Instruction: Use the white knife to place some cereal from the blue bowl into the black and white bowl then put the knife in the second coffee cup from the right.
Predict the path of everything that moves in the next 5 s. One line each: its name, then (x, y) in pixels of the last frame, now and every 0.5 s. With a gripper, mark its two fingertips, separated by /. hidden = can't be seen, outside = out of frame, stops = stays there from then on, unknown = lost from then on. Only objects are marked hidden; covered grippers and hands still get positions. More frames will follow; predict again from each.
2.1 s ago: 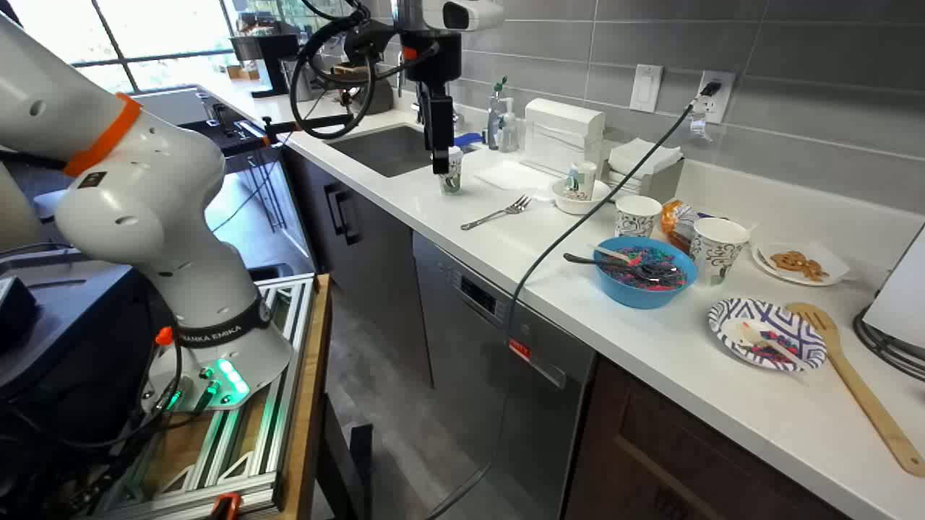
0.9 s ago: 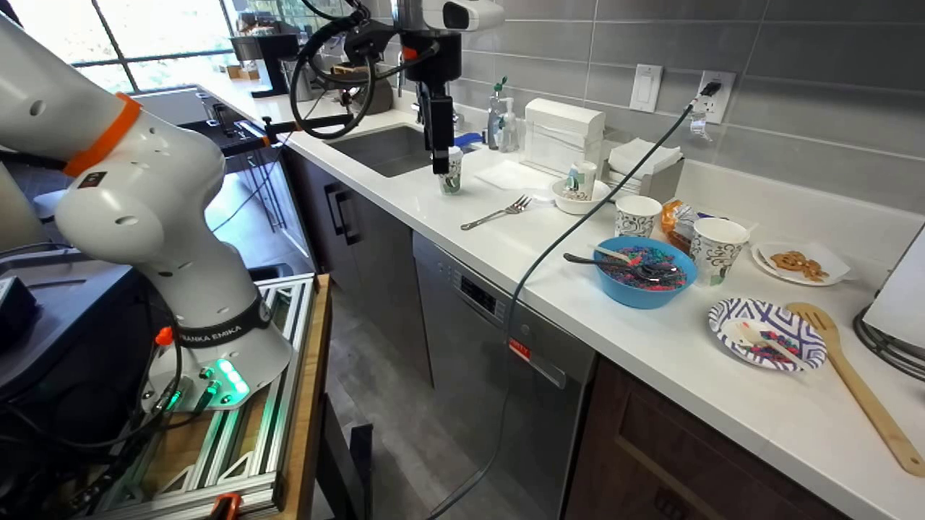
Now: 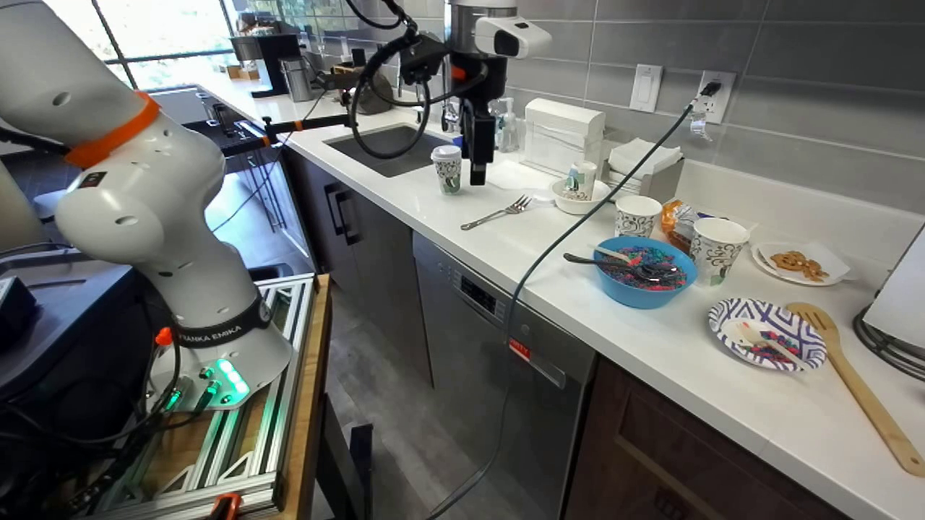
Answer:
gripper: (477, 185)/(468, 161) (531, 202)/(521, 176) (572, 221)/(559, 194) (594, 241)/(582, 213) (605, 246)/(592, 218) (620, 256)/(611, 234) (622, 260)/(615, 243) (622, 262)/(616, 248) (620, 264)/(614, 248) (617, 260)/(615, 256) (619, 261)/(617, 256)

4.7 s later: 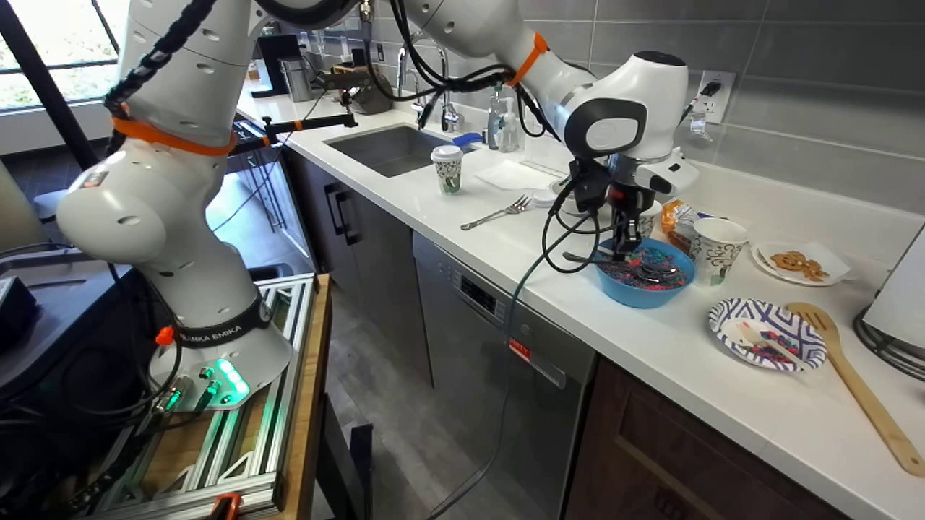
white plastic knife: (616, 256) (617, 255) (622, 254) (627, 253) (630, 252) (630, 249) (630, 247) (628, 247) (626, 249) (631, 250) (642, 249)
gripper: (618, 260)/(616, 256) (619, 260)/(617, 256) (621, 258)/(620, 254) (627, 257)/(625, 252) (628, 256)/(626, 252) (626, 253)/(624, 249) (631, 249)/(629, 245) (628, 249)/(626, 245) (628, 251)/(626, 247) (632, 253)/(630, 248) (646, 252)/(644, 247)

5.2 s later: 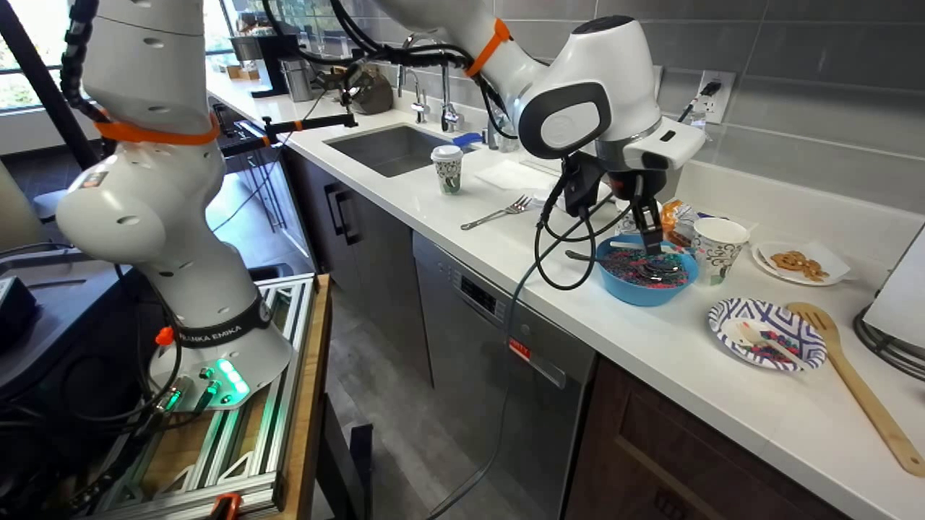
white plastic knife: (647, 248) (665, 251) (693, 264) (714, 281) (719, 290) (719, 285) (720, 272) (721, 260) (708, 242) (681, 220) (638, 196)
gripper: (653, 253)/(651, 248) (673, 255)/(672, 250) (698, 269)/(696, 264) (723, 290)/(721, 284) (720, 298)/(718, 293) (716, 294)/(715, 289) (725, 295)/(723, 289) (724, 264)/(723, 259) (708, 241)/(707, 236) (684, 223)/(683, 218) (635, 198)/(634, 194)

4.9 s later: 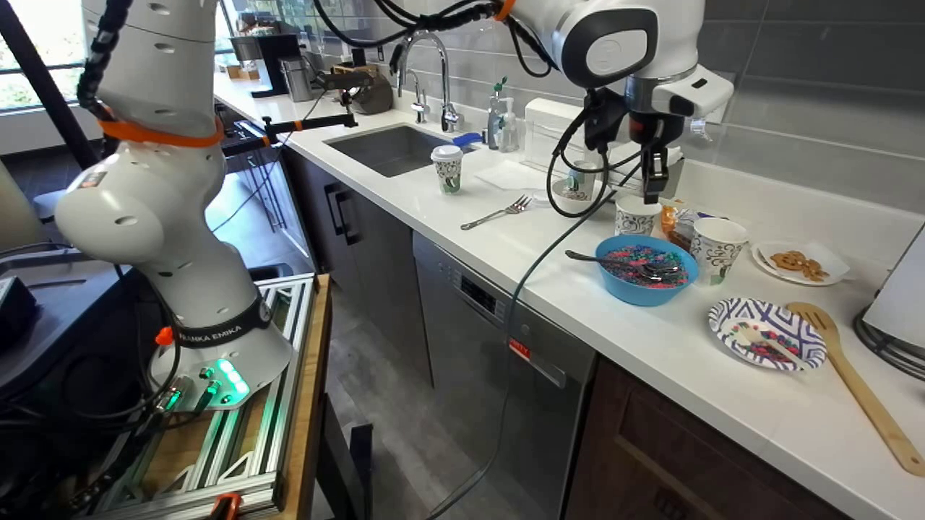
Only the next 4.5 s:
white plastic knife: (650, 201) (606, 184) (608, 180) (618, 188) (624, 192) (627, 197) (629, 201) stops
gripper: (652, 204)/(651, 200) (599, 186)/(598, 181) (604, 177)/(604, 172) (614, 189)/(615, 184) (621, 189)/(623, 184) (623, 194)/(626, 190) (625, 201)/(638, 181) (629, 197)/(644, 167) (640, 200)/(639, 171) (628, 180)/(606, 158)

